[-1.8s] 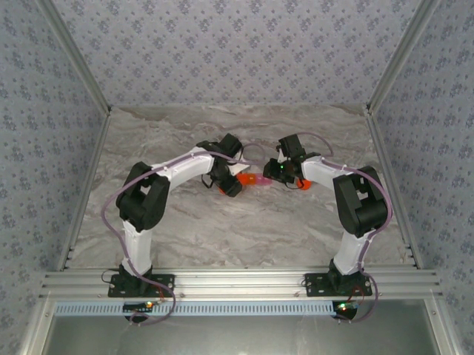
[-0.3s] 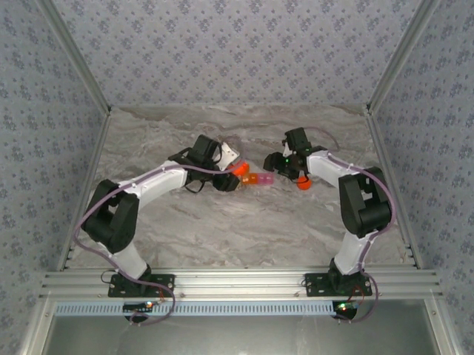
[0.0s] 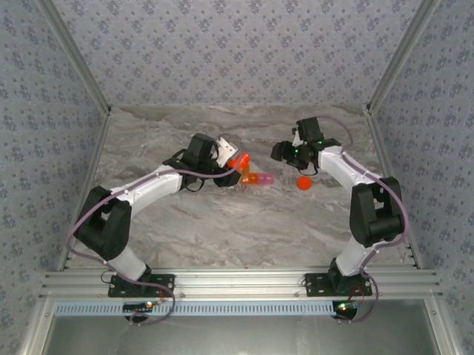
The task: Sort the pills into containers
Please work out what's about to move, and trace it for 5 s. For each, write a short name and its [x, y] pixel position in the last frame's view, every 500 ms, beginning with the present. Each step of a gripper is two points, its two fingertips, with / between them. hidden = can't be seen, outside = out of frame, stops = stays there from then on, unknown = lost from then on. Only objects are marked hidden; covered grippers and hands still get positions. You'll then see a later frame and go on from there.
orange pill bottle: [238, 163] [234, 138] [233, 131] [233, 133] [234, 136] [234, 140] [232, 146] [234, 150] [238, 153] [240, 155] [240, 157]
orange bottle cap: [304, 183] [304, 183] [304, 183] [304, 183] [304, 183] [300, 175] [289, 157] [278, 144] [265, 142] [255, 146] [253, 151]
robot's left gripper: [231, 168]/[240, 175] [229, 142]/[239, 151] [226, 131]/[237, 141] [229, 134]/[240, 144] [231, 138]/[241, 147] [230, 141]/[239, 150] [227, 146]/[235, 154] [233, 152]/[240, 161] [239, 153]/[244, 163] [240, 156]/[244, 166] [242, 158]/[245, 168]
robot's right gripper: [274, 156]/[288, 161] [295, 167]/[313, 173] [297, 181]/[314, 184] [297, 183]/[312, 186] [298, 183]/[311, 185] [296, 177]/[307, 179] [285, 152]/[296, 155] [275, 143]/[285, 146] [259, 138]/[268, 141] [252, 146]/[259, 148] [250, 149]/[257, 151]

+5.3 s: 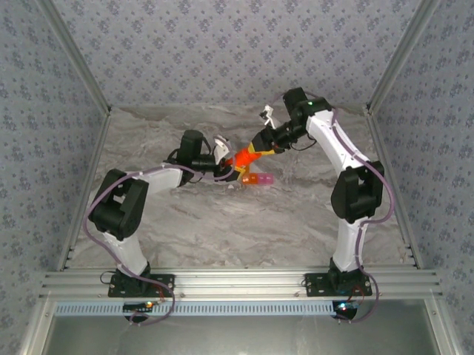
orange pill bottle: [240, 159] [240, 159] [241, 159] [241, 160] [241, 159] [242, 158] [244, 157] [245, 154] [244, 148] [243, 145] [241, 141]
orange bottle cap: [253, 153] [254, 153] [254, 153] [252, 154] [252, 154] [252, 153] [254, 152] [255, 148] [253, 140] [250, 136] [248, 132]
robot's left gripper: [242, 160]/[245, 171] [242, 161]/[244, 172] [243, 159]/[246, 170] [241, 162]/[244, 173] [241, 159]/[245, 170] [242, 158]/[246, 169] [244, 156]/[248, 167] [246, 152]/[250, 163] [244, 147]/[249, 158] [241, 146]/[247, 156] [240, 143]/[246, 153]
robot's right gripper: [251, 152]/[257, 153] [251, 152]/[257, 154] [252, 151]/[258, 153] [248, 155]/[255, 156] [248, 152]/[255, 154] [248, 151]/[256, 153] [246, 150]/[256, 154] [242, 146]/[255, 150] [252, 125]/[265, 130] [259, 119]/[273, 124] [261, 119]/[277, 123]

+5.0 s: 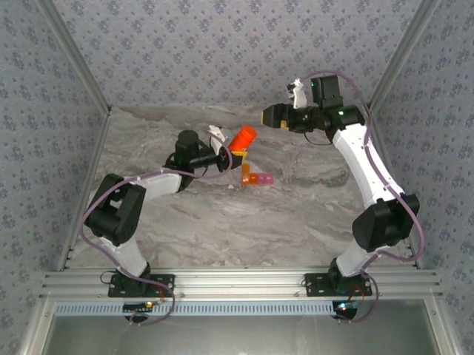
robot's right gripper: [261, 119]/[277, 123] [248, 129]/[263, 132] [243, 130]/[256, 132] [244, 131]/[253, 133] [244, 135]/[253, 138] [243, 134]/[254, 138] [243, 132]/[254, 138] [240, 131]/[256, 138] [247, 124]/[265, 133] [267, 120]/[283, 129] [260, 117]/[274, 120]

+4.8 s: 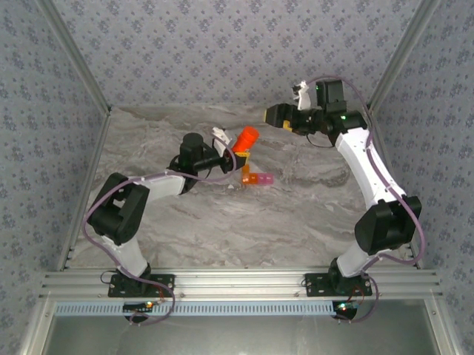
robot's right gripper: [264, 118]/[280, 124] [253, 121]/[267, 124] [248, 133]/[262, 134] [248, 137]/[259, 137] [247, 135]/[256, 137] [246, 136]/[255, 140] [245, 135]/[259, 141] [256, 124]/[270, 129] [246, 127]/[259, 127] [244, 131]/[256, 130] [243, 133]/[253, 133]

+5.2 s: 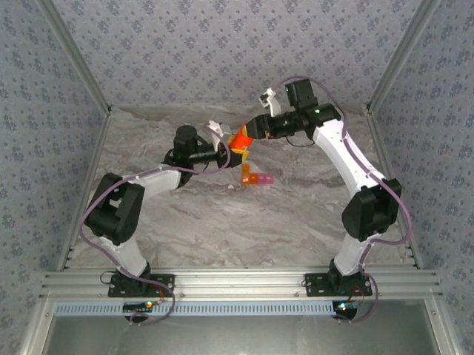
robot's right gripper: [244, 133]/[252, 133] [245, 130]/[252, 131] [242, 129]/[254, 131] [242, 123]/[256, 124] [242, 127]/[254, 127] [246, 127]/[254, 127] [248, 125]/[255, 127] [247, 124]/[257, 128] [248, 116]/[263, 121] [243, 128]/[258, 130] [241, 129]/[254, 131]

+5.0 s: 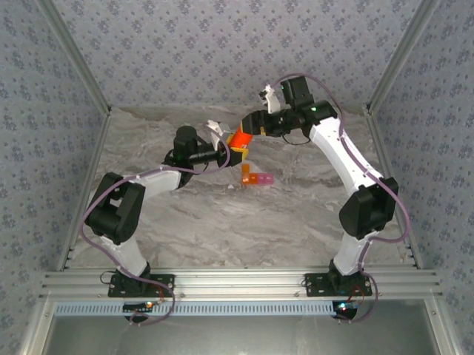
robot's right gripper: [241, 129]/[254, 131] [242, 130]/[251, 131] [246, 130]/[253, 129] [248, 130]/[255, 128] [254, 127]/[260, 126] [247, 128]/[253, 127] [245, 132]/[251, 131] [243, 133]/[250, 132] [239, 131]/[247, 132] [244, 128]/[251, 128] [245, 129]/[251, 128]

